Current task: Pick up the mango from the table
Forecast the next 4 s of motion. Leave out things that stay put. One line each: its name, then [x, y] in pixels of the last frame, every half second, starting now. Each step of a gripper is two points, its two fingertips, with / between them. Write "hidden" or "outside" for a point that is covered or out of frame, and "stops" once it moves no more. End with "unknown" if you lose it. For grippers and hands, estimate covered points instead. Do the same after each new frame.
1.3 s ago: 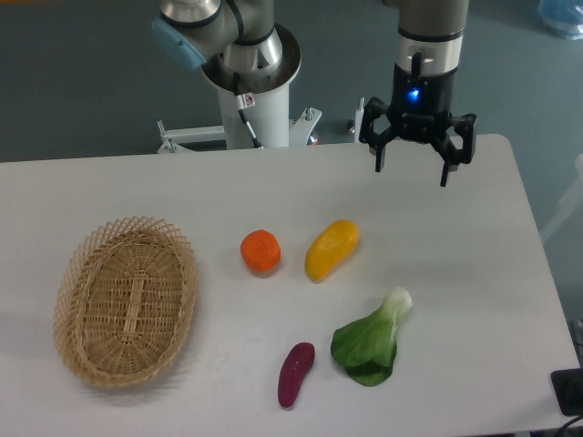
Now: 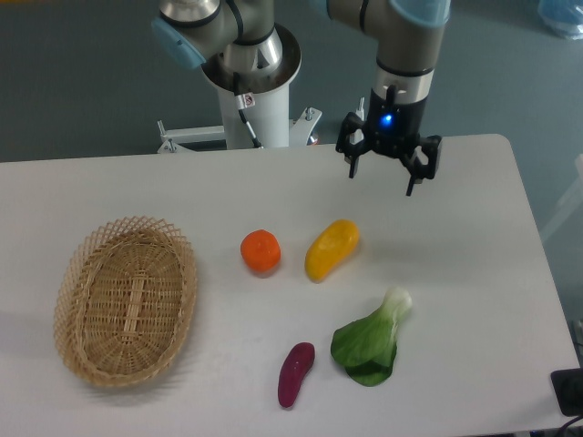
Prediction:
yellow mango: [332, 249] [332, 249] [332, 249] [332, 249] [331, 250] [332, 251] [338, 255] [350, 270] [350, 270]
gripper: [408, 192]/[356, 176] [370, 205]/[328, 181] [361, 237]/[322, 212] [356, 243]/[318, 220] [354, 247]/[319, 224] [350, 246]/[325, 232] [359, 247]/[335, 235] [372, 264]/[340, 255] [371, 261]/[339, 252]

